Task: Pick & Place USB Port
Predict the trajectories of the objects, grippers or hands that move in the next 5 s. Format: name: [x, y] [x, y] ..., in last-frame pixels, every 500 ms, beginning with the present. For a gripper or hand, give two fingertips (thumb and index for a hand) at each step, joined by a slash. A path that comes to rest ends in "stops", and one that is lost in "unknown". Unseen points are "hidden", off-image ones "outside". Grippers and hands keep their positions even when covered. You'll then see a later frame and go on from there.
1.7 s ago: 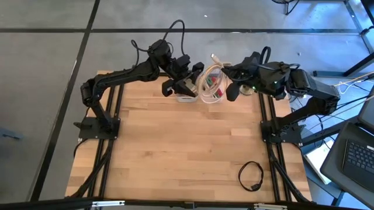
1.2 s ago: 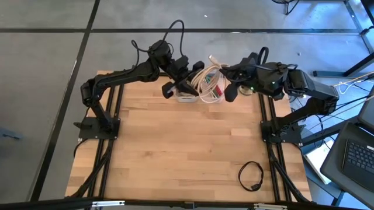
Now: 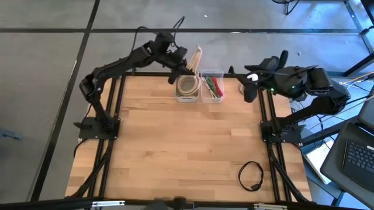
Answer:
white coiled cable: [193, 64] [193, 80] [193, 82] [193, 83] [191, 83] stops
black coiled cable: [251, 176] [251, 176] [251, 176] [251, 176] [251, 176] [251, 176] [251, 176] [251, 176] [251, 176] [251, 176] [248, 157]
robot's left gripper: [195, 75]/[195, 75] [192, 86]/[192, 87] [192, 91]/[192, 92] [195, 93]/[195, 93] [193, 92]/[193, 95] [195, 77]/[195, 85] [190, 63]/[189, 72] [189, 61]/[188, 70] stops
robot's right gripper: [236, 76]/[245, 67] [238, 77]/[246, 68] [237, 79]/[246, 70] [238, 80]/[246, 71] [238, 80]/[246, 72] [238, 81]/[247, 73] [240, 128]/[248, 123] [237, 165]/[246, 165] [233, 168]/[243, 168] [234, 175]/[245, 174] [233, 174]/[240, 173]

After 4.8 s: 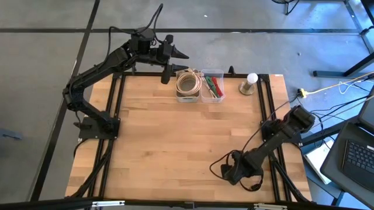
black coiled cable: [251, 176] [243, 129] [235, 81] [216, 65] [195, 71] [189, 73] [187, 76] [187, 78] [190, 79] [189, 81] [188, 84]
robot's left gripper: [189, 59]/[188, 67] [189, 59]/[188, 67] [189, 62]/[188, 70] [192, 58]/[188, 67] [192, 57]/[189, 66] [192, 57]/[190, 65] [191, 62]/[190, 63] [190, 62]/[190, 63] [189, 69]/[189, 70] [189, 75]/[189, 75] [187, 77]/[187, 77]
robot's right gripper: [233, 174]/[243, 174] [230, 169]/[231, 169] [219, 100]/[220, 99] [209, 85]/[209, 84] [190, 91]/[189, 89] [184, 90]/[184, 89] [184, 90]/[184, 88] [202, 85]/[205, 73] [226, 84]/[232, 75] stops

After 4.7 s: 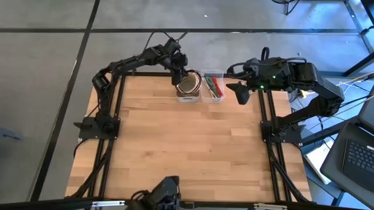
robot's left gripper: [188, 75]/[188, 75] [188, 79]/[188, 79] [188, 78]/[188, 79] [187, 74]/[187, 78] [180, 56]/[180, 62] [164, 66]/[162, 72] [118, 79]/[118, 79] [119, 91]/[119, 91] [130, 93]/[130, 93] [143, 97]/[143, 97] [143, 98]/[143, 98]
robot's right gripper: [226, 85]/[232, 77] [226, 84]/[233, 76] [226, 84]/[233, 76] [226, 84]/[233, 76] [227, 81]/[234, 73] [204, 73]/[208, 62] [239, 70]/[239, 69] [241, 88]/[241, 88] [236, 96]/[236, 96] [227, 109]/[227, 109] [227, 107]/[227, 107]

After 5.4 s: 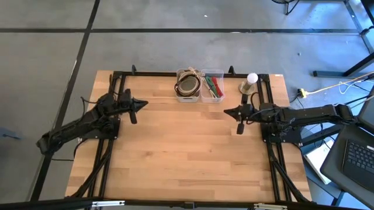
robot's left gripper: [148, 103]/[148, 103] [155, 109]/[155, 109] [154, 107]/[154, 107] [154, 106]/[154, 106] [154, 106]/[154, 106] [154, 106]/[154, 106] [152, 107]/[152, 108] [146, 109]/[146, 109] [144, 114]/[144, 114] stops
robot's right gripper: [224, 111]/[224, 111] [214, 116]/[214, 116] [220, 117]/[220, 117] [229, 114]/[229, 114] [229, 113]/[229, 113] [229, 114]/[230, 113] [230, 114]/[230, 113] [232, 110]/[233, 109] [236, 107]/[236, 106] stops

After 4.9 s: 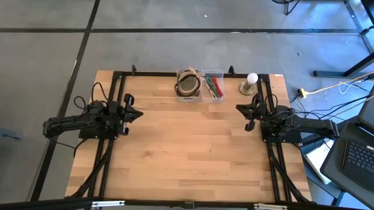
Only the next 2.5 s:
human hand: outside outside [329, 187]/[331, 176] [320, 181]/[324, 173] stops

